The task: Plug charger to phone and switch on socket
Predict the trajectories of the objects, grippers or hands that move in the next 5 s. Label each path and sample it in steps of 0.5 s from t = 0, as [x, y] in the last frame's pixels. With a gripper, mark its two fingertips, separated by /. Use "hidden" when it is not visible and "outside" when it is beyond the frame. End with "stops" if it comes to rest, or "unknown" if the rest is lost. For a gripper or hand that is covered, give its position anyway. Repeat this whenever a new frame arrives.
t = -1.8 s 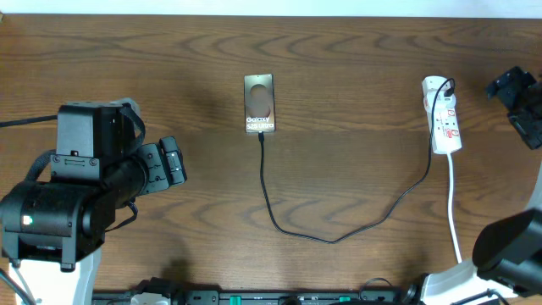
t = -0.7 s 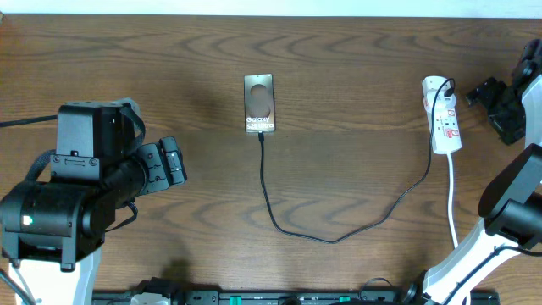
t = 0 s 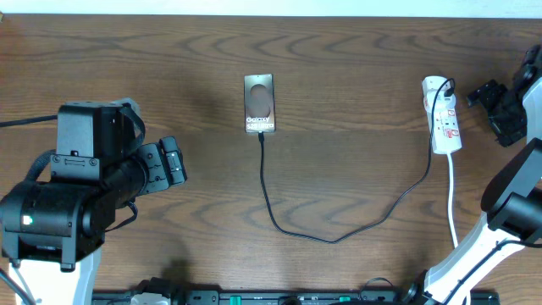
robot's right gripper: [476, 104]/[500, 137] [470, 111]/[492, 143] [468, 106]/[487, 140] [462, 107]/[481, 140] [458, 111]/[476, 144] [458, 111]/[476, 144] [456, 110]/[475, 143] stops

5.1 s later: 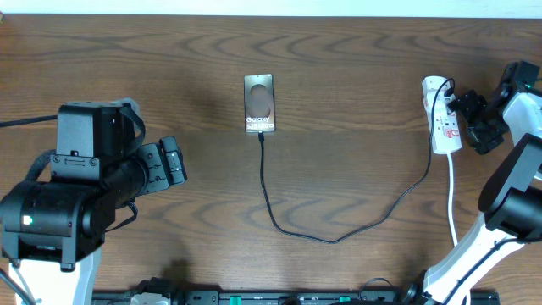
robot's right gripper: [452, 111]/[473, 142] [452, 119]/[474, 151] [480, 113]/[506, 152] [460, 174]/[491, 215] [444, 227]/[477, 269] [453, 224]/[487, 268] [435, 198]/[485, 214] [416, 186]/[467, 191] [409, 169]/[459, 172] [404, 165]/[452, 167] [398, 171]/[444, 174]

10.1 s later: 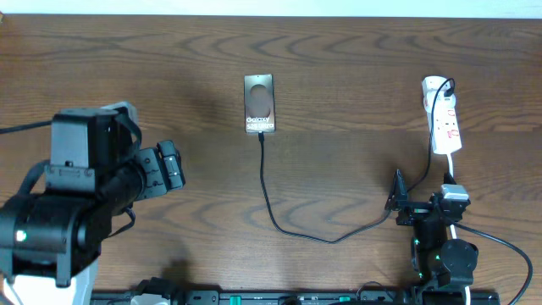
robot's left gripper: [130, 159]/[182, 150] [126, 165]/[179, 156] [119, 183]/[173, 174] [113, 197]/[170, 196] [132, 180]/[186, 184] [139, 170]/[191, 179] [148, 170]/[199, 181] [149, 158]/[200, 172] [145, 155]/[198, 169] [126, 156]/[180, 164] [113, 162]/[163, 162]

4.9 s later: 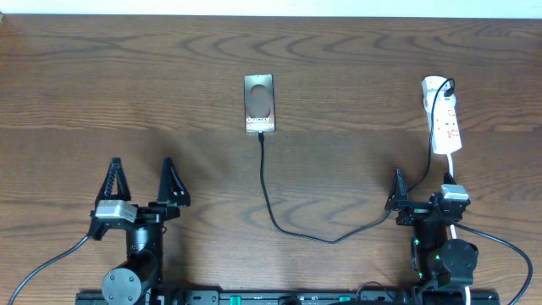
robot's left gripper: [117, 161]/[167, 163] [101, 165]/[149, 161] [105, 167]/[152, 160] [118, 177]/[164, 168] [123, 176]/[170, 172] stops

